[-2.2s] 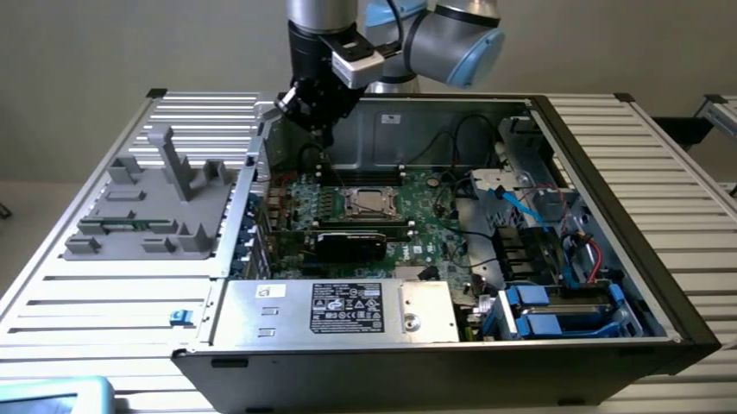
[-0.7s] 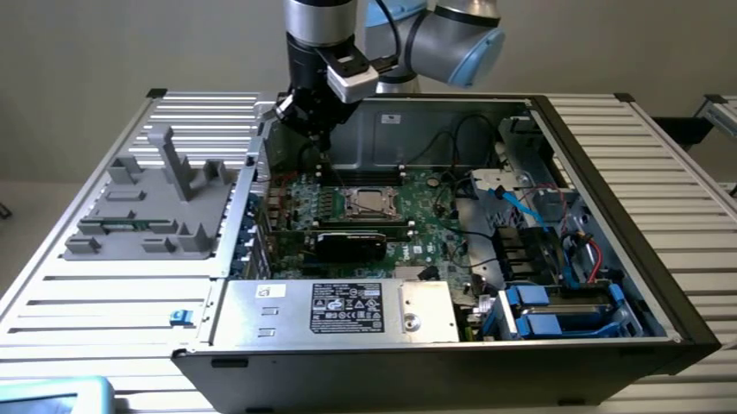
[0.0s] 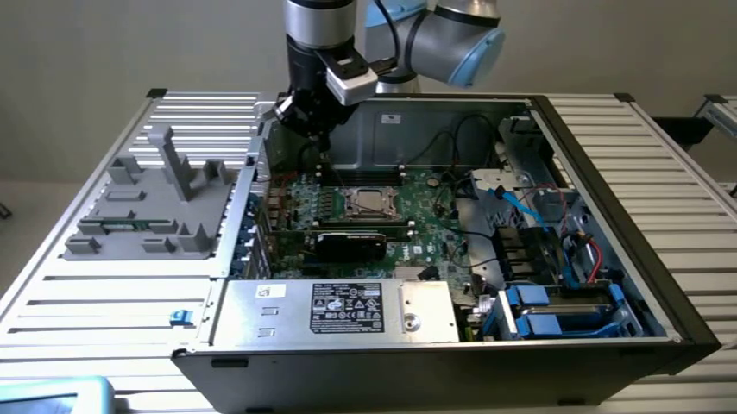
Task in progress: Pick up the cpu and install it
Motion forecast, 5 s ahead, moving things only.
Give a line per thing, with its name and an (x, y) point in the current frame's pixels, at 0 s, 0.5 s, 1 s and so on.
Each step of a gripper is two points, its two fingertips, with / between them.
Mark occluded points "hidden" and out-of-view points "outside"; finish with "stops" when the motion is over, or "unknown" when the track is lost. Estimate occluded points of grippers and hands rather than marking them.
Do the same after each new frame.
gripper: (322, 148)/(322, 148) (320, 147)/(320, 147) (320, 151)/(320, 151) (320, 155)/(321, 155) (321, 159)/(322, 159) stops

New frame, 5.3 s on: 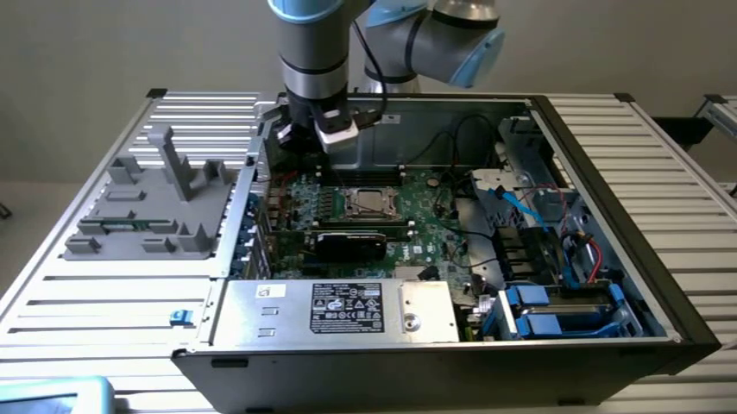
metal CPU socket lever: (337, 175) (339, 174) (341, 173) (343, 173) (346, 172) (351, 173) (358, 175) stops
gripper: (322, 160)/(323, 160) (325, 160)/(325, 160) (328, 159)/(329, 159) (333, 159)/(333, 158) (337, 158)/(337, 158) (340, 158)/(340, 158) (341, 158)/(341, 158) (341, 158)/(341, 158) (343, 158)/(343, 158) (346, 159)/(346, 159) (349, 160)/(349, 160)

